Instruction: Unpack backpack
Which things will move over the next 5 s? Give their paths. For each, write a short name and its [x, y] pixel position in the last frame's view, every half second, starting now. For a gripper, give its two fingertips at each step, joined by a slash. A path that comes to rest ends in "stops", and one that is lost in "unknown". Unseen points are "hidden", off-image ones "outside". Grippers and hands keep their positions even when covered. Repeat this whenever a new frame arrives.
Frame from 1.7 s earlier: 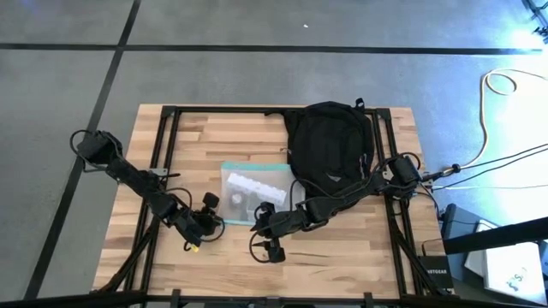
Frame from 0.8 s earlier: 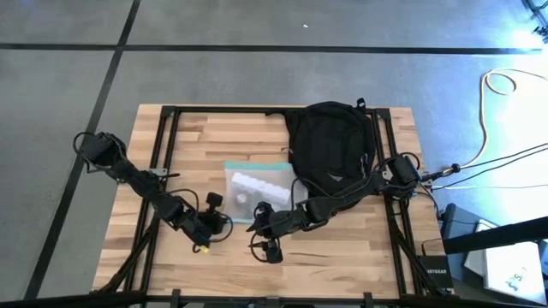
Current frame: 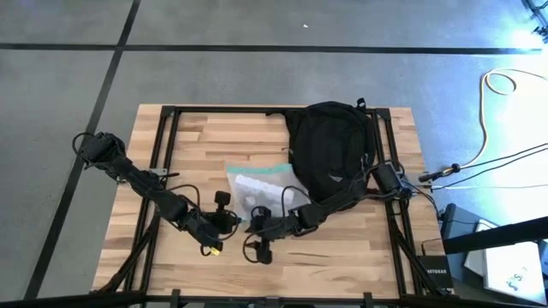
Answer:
robot's right gripper: [244, 245]/[245, 233] [242, 231]/[245, 220] [245, 228]/[249, 217] [241, 220]/[246, 210] [243, 217]/[244, 214] [242, 221]/[242, 221] [247, 224]/[247, 224] [252, 219]/[252, 219] [261, 219]/[261, 219] [268, 220]/[268, 220] [265, 223]/[265, 223]

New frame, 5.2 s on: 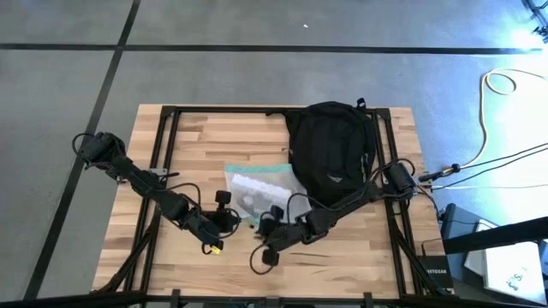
robot's right gripper: [254, 236]/[255, 234] [246, 238]/[249, 224] [246, 232]/[248, 221] [245, 226]/[247, 218] [251, 228]/[251, 227] [262, 240]/[262, 239] [266, 239]/[266, 239] [274, 238]/[274, 238] [278, 233]/[278, 233] [286, 226]/[286, 226] [288, 223]/[288, 223]

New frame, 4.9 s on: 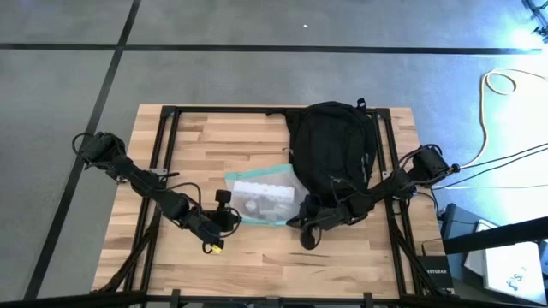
robot's right gripper: [287, 224]/[287, 224] [295, 224]/[295, 224] [305, 229]/[305, 229] [317, 224]/[317, 224] [324, 224]/[324, 224] [329, 219]/[329, 219] [337, 217]/[337, 217] [327, 225]/[328, 223] [303, 250]/[303, 240] [283, 253]/[283, 243] [276, 223]/[279, 214]

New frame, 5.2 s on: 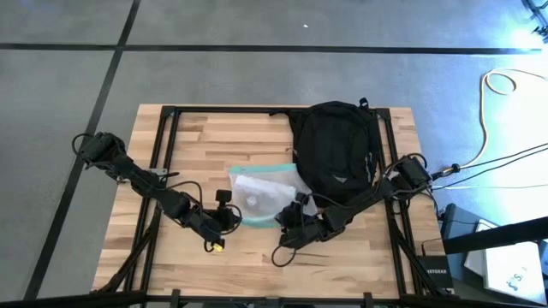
translucent pouch with teal trim: [272, 196] [271, 196] [269, 195] [269, 193] [269, 192] [269, 189] [268, 186] [268, 183] stops
small clear bottle with label: [267, 214] [262, 216] [259, 216] [258, 214] [258, 212] [258, 209] [257, 205] [255, 202] [253, 200] stops
robot's right gripper: [276, 217]/[279, 208] [274, 213]/[277, 204] [270, 218]/[270, 208] [273, 213]/[272, 204] [276, 208]/[275, 200] [276, 199]/[275, 191] [274, 194]/[273, 186] [274, 191]/[273, 188] [267, 192]/[266, 190] [257, 200]/[257, 188] [260, 196]/[260, 184]

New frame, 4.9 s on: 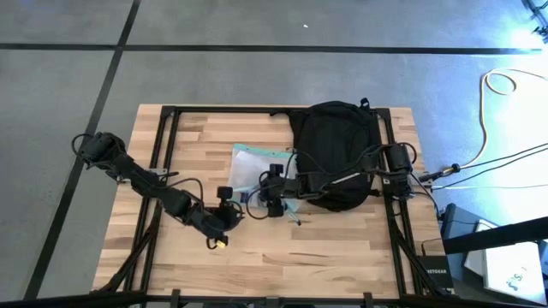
translucent pouch with teal trim: [266, 180] [266, 179] [266, 178] [266, 175] [267, 171] stops
small clear bottle with label: [249, 198] [249, 198] [251, 198] [253, 195] [255, 189] [255, 188] [255, 187] [255, 188] [253, 194] [251, 207] [249, 219]
robot's left gripper: [245, 213]/[244, 215] [241, 199]/[241, 201] [243, 187]/[243, 189] [241, 173]/[245, 185] [235, 160]/[242, 174] [234, 157]/[242, 170] [238, 159]/[246, 172] [240, 170]/[245, 184] [237, 176]/[242, 190] [232, 191]/[236, 206] [227, 216]/[228, 231]
robot's right gripper: [260, 196]/[260, 183] [256, 194]/[257, 184] [251, 192]/[252, 184] [255, 193]/[255, 187] [259, 192]/[259, 186] [263, 199]/[262, 196] [266, 202]/[266, 196] [278, 209]/[278, 203] [275, 209]/[275, 203] [275, 209]/[275, 203] [270, 209]/[271, 203]

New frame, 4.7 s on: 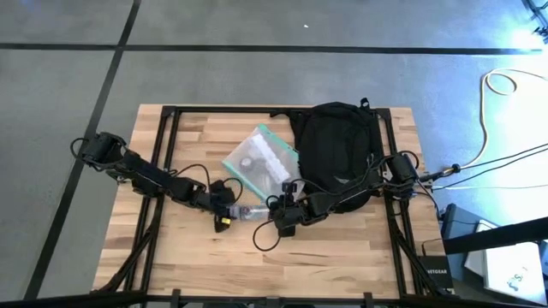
small clear bottle with label: [250, 213] [248, 223] [247, 234] [247, 234] [247, 235] [248, 236] [249, 238] [249, 239] [246, 235] [246, 232] [249, 231]
robot's left gripper: [230, 205]/[232, 220] [232, 217]/[231, 233] [234, 227]/[228, 243] [232, 227]/[232, 227] [233, 228]/[233, 228] [232, 230]/[232, 230] [239, 215]/[239, 215] [246, 225]/[246, 225] [230, 240]/[230, 240] [234, 225]/[234, 225] [244, 213]/[244, 213]
robot's right gripper: [275, 209]/[275, 203] [259, 221]/[259, 215] [258, 241]/[258, 240] [259, 233]/[259, 233] [262, 234]/[262, 234] [261, 237]/[261, 236] [261, 241]/[261, 241] stops

